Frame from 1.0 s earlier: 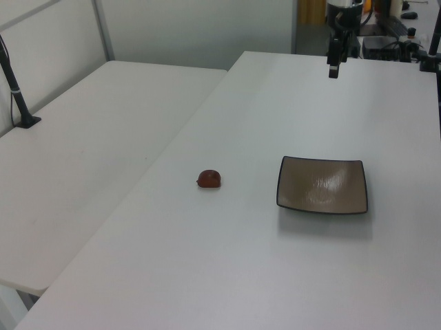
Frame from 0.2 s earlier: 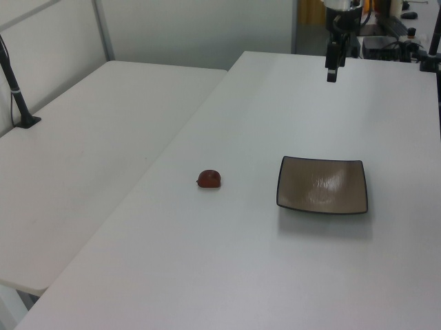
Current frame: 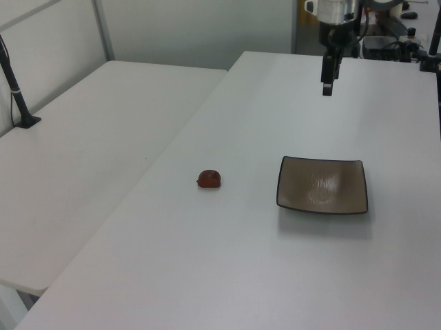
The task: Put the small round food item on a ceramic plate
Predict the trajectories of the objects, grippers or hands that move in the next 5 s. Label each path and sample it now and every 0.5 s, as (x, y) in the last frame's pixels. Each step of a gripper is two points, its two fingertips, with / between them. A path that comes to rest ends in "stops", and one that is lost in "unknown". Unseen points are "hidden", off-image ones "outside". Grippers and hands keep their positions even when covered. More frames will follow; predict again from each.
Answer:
small round reddish-brown food item: (209, 179) (209, 179) (209, 179) (209, 179) (209, 179) (209, 179) (209, 179) (209, 174) (225, 154) (279, 152) (318, 177)
gripper: (336, 80)/(329, 96) (306, 89)/(298, 104) (258, 92)/(248, 107) (223, 117)/(214, 133) (207, 145)/(197, 163) (207, 156)/(198, 176) (206, 177)/(202, 187) (204, 180)/(202, 182) (216, 154)/(215, 157) (270, 154)/(269, 157) (316, 172)/(316, 177)

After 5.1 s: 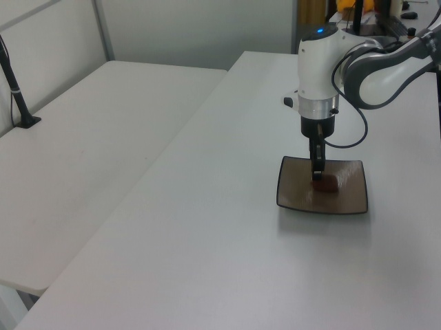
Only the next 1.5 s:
gripper: (317, 174)/(318, 182) (312, 167)/(315, 187) (332, 118)/(331, 136) (341, 73)/(332, 88)

